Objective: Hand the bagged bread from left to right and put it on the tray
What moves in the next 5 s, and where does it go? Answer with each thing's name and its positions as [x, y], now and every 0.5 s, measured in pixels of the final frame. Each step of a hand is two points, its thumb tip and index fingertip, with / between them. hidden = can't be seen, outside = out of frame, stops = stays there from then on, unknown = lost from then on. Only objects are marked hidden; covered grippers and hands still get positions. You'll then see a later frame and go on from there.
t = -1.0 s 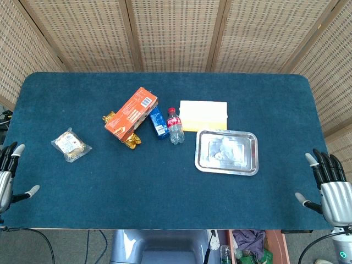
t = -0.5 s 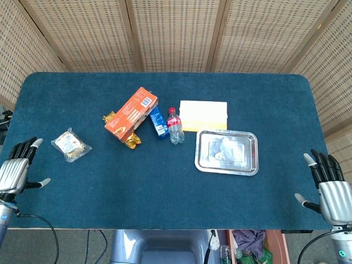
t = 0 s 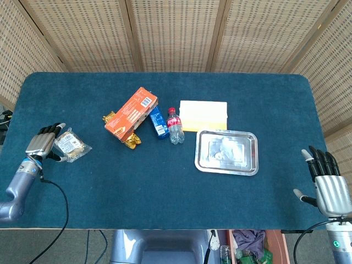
bread in clear plastic bag: [71, 145] [72, 145] [111, 162] [164, 184] [168, 190] [168, 190] [168, 190] [168, 189] [171, 185] [203, 157] [215, 151]
left robot hand: [66, 158]/[64, 124] [66, 152]/[70, 133] [102, 173]/[114, 148] [155, 193]/[172, 172] [146, 180]/[169, 149] [82, 164]/[84, 124] [49, 173]/[38, 132] [49, 172]/[39, 131] [49, 172]/[39, 131] [51, 172]/[42, 132] [53, 173]/[44, 132]
right robot hand: [294, 190]/[303, 150] [294, 190]/[303, 151] [294, 191]/[304, 151] [298, 191]/[308, 151] [295, 193]/[303, 153] [250, 195]/[239, 166] [173, 200]/[161, 196] [160, 199]/[148, 196] [165, 191]/[157, 186] [200, 157]/[193, 145] [216, 149]/[210, 134]

